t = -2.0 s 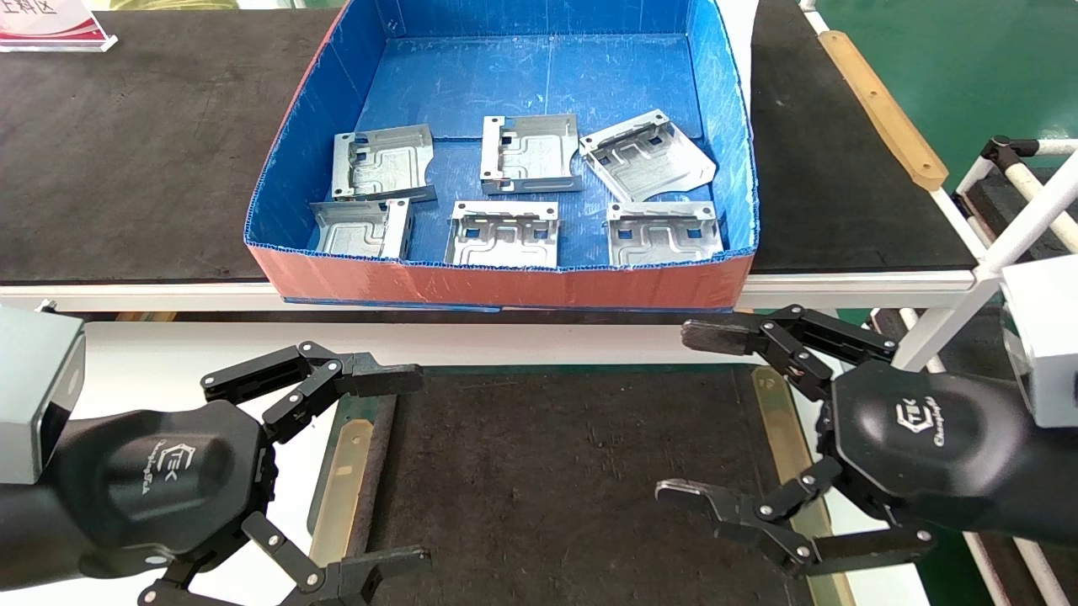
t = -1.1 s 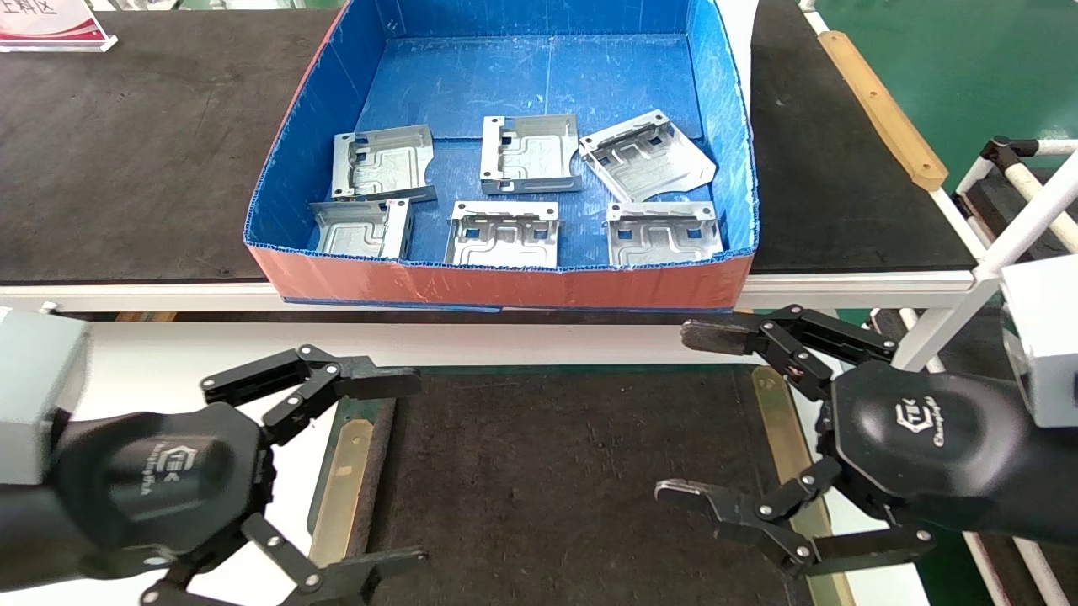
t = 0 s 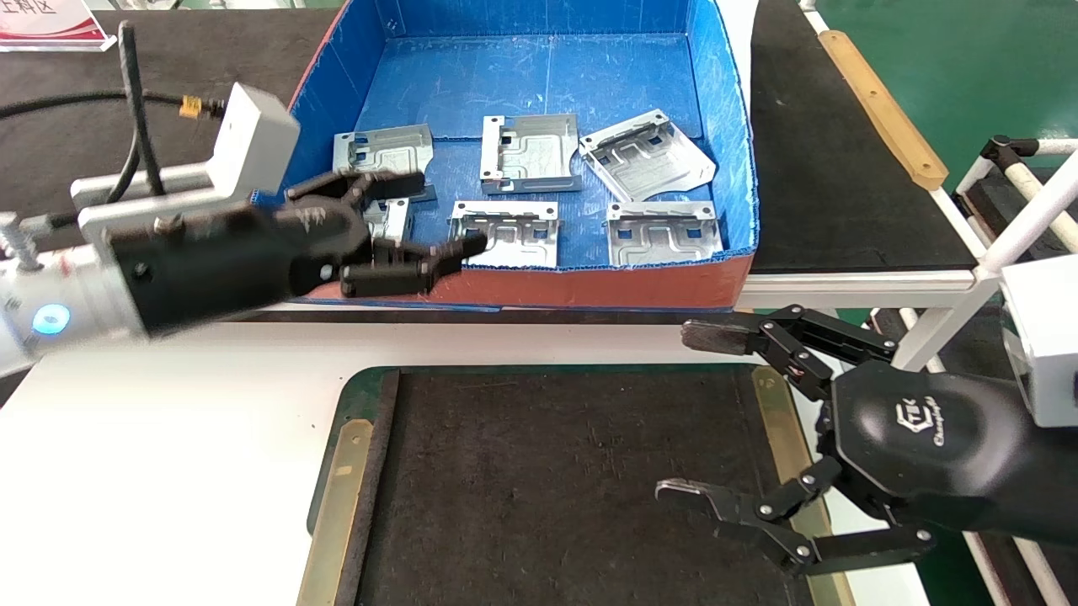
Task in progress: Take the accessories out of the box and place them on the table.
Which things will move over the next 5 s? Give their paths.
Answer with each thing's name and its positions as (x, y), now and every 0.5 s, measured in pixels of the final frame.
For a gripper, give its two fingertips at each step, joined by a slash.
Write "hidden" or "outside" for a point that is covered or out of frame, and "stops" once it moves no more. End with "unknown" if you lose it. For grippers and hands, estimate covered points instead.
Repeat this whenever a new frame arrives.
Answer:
stamped metal bracket: (529, 153) (529, 153) (529, 153) (529, 153) (529, 153) (529, 153) (529, 153) (527, 156) (520, 146) (510, 104) (503, 117)
robot's left gripper: (465, 230)/(417, 179) (475, 145)/(420, 111) (501, 144)/(446, 113) (515, 150)/(460, 119) (506, 148)/(451, 118) (505, 146)/(450, 116) (504, 145)/(454, 118) (499, 140)/(467, 123) (487, 132)/(475, 126) (460, 99)/(452, 94) (477, 29)/(468, 23)
robot's right gripper: (708, 468)/(719, 351) (708, 468)/(719, 351) (708, 468)/(719, 351) (708, 468)/(719, 351) (708, 468)/(719, 350) (707, 466)/(718, 351) (697, 451)/(707, 360) (688, 422)/(693, 380) (687, 406)/(688, 395) (687, 403)/(687, 397) (687, 412)/(690, 389)

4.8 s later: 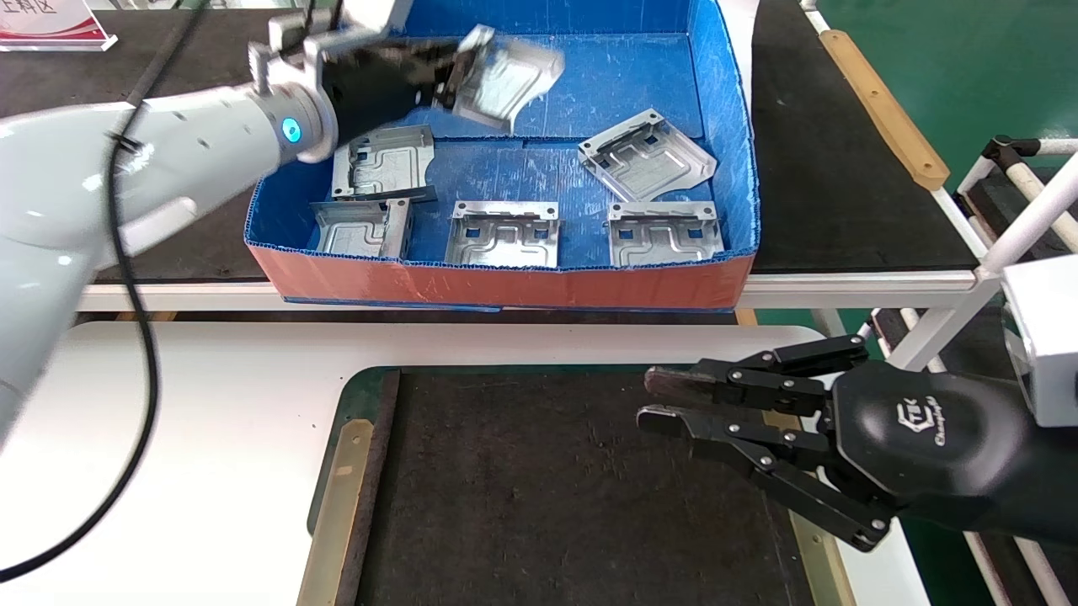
stamped metal bracket: (504, 79) (502, 174) (501, 269) (523, 417) (602, 512) (669, 484) (698, 470) (696, 460) (702, 466) stops
robot's left gripper: (464, 53)/(455, 48) (500, 28)/(491, 19) (518, 134)/(514, 118) (522, 314)/(522, 297) (610, 445)/(611, 431) (667, 422)/(666, 411) (690, 420)/(689, 410) (681, 411)/(679, 401) (688, 414)/(686, 404) stops
robot's right gripper: (687, 407)/(688, 394) (689, 427)/(695, 377) (699, 453)/(709, 358) (707, 467)/(718, 351) stops

